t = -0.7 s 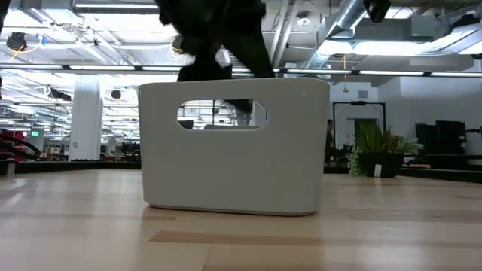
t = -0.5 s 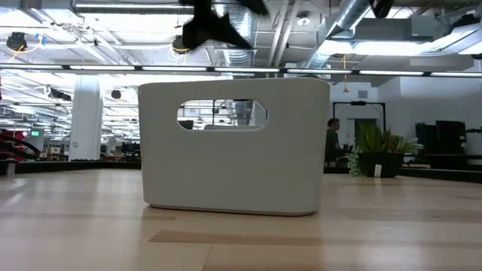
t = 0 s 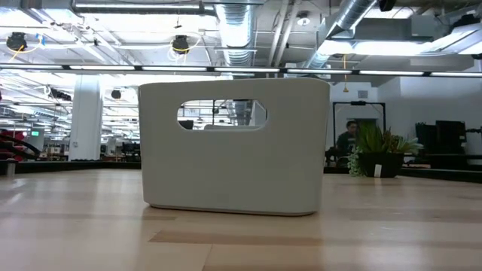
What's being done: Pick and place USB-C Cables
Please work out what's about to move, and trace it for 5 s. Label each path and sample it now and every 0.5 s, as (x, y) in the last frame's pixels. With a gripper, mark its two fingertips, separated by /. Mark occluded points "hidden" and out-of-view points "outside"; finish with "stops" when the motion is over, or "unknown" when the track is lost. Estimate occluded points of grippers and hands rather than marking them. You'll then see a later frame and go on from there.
robot's left gripper: outside outside outside outside outside (112, 16)/outside (117, 56)/(99, 28) (116, 52)/(94, 30) stops
robot's right gripper: outside outside outside outside outside outside/(403, 8) (421, 5)/(400, 26) (412, 55)/(394, 69) (406, 76)/(391, 87) stops

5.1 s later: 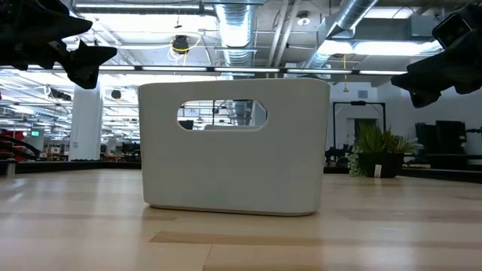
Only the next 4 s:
robot's left gripper: (114, 52)/(91, 30) (112, 56)/(87, 34) (112, 60)/(86, 38) stops

